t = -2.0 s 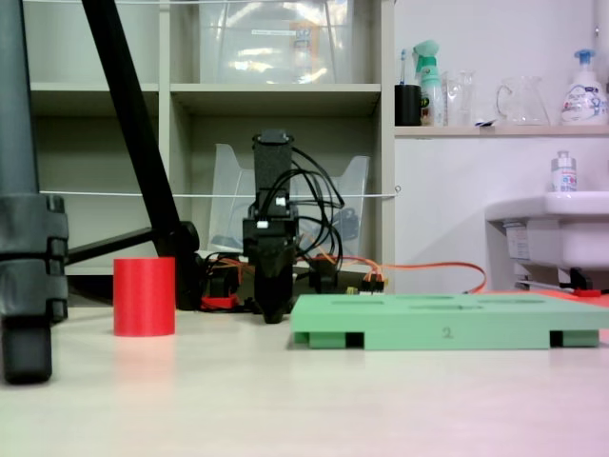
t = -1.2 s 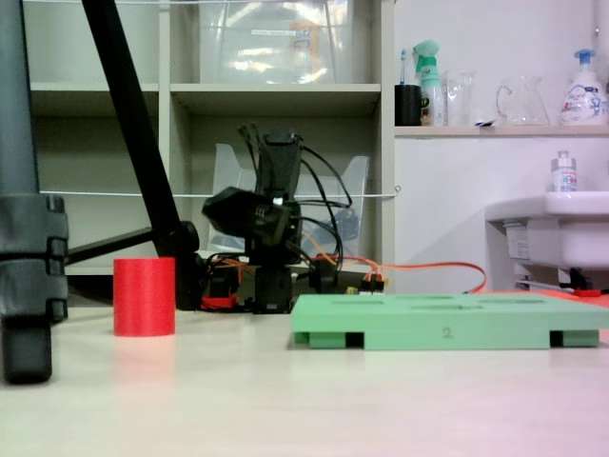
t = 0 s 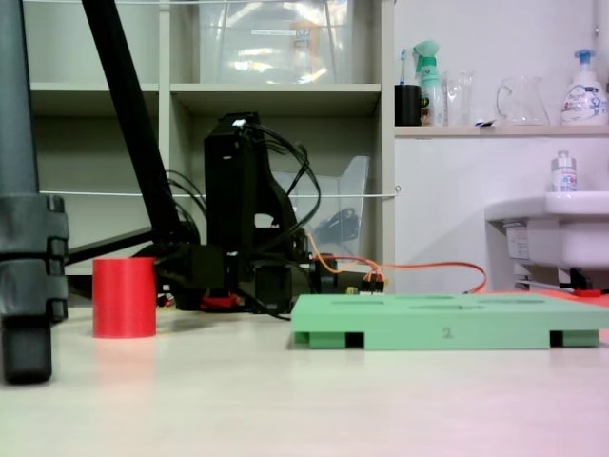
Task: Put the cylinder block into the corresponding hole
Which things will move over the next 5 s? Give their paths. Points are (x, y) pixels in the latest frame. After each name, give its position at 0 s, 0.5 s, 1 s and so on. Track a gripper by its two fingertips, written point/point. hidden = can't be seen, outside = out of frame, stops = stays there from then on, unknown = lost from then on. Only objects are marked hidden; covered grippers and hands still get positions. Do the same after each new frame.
red cylinder block: (124, 297) (121, 297) (131, 296) (261, 279) (390, 262) (500, 244) (446, 261) (429, 263) (424, 262) (419, 261) (417, 260)
gripper: (107, 274)/(157, 269) (85, 276)/(135, 271) (95, 286)/(145, 282) (222, 180)/(280, 176) (431, 185)/(467, 185) (502, 217)/(529, 215) (446, 246)/(472, 244) (427, 253)/(453, 252) (414, 263)/(441, 261) (419, 271)/(446, 268) (409, 264)/(436, 259)

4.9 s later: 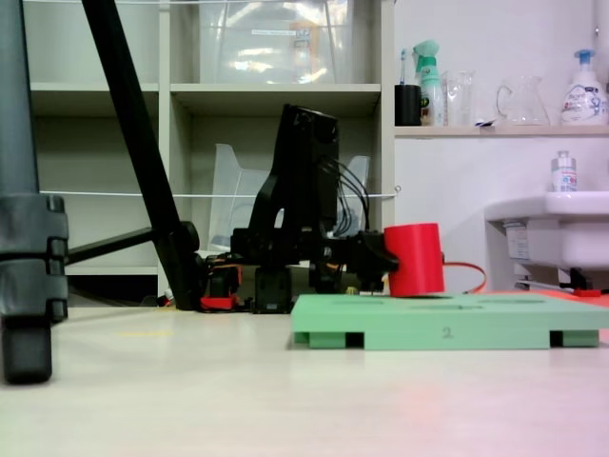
red cylinder block: (415, 260) (427, 263) (438, 265) (435, 268) (435, 268) (433, 264) (407, 257) (407, 254) (412, 259) (424, 286) (424, 288)
gripper: (409, 260)/(435, 256) (419, 275)/(447, 271) (425, 255)/(449, 255) (426, 250)/(449, 251) (407, 286)/(439, 283) (412, 300)/(444, 299) (390, 280)/(417, 290) (400, 279)/(429, 283) (407, 283)/(433, 280) (418, 287)/(448, 283) (409, 283)/(442, 278)

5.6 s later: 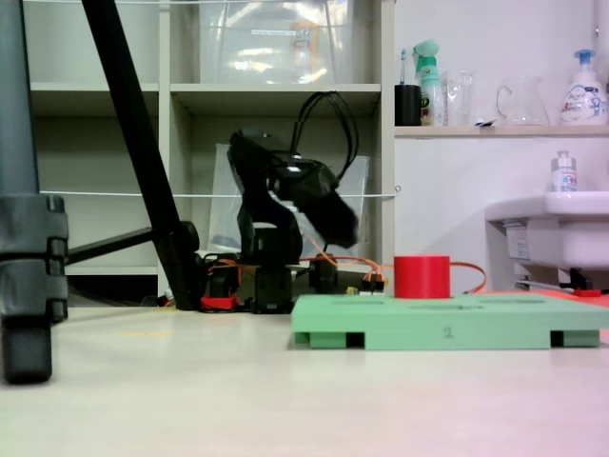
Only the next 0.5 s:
gripper: (333, 199)/(353, 231) (263, 281)/(268, 312)

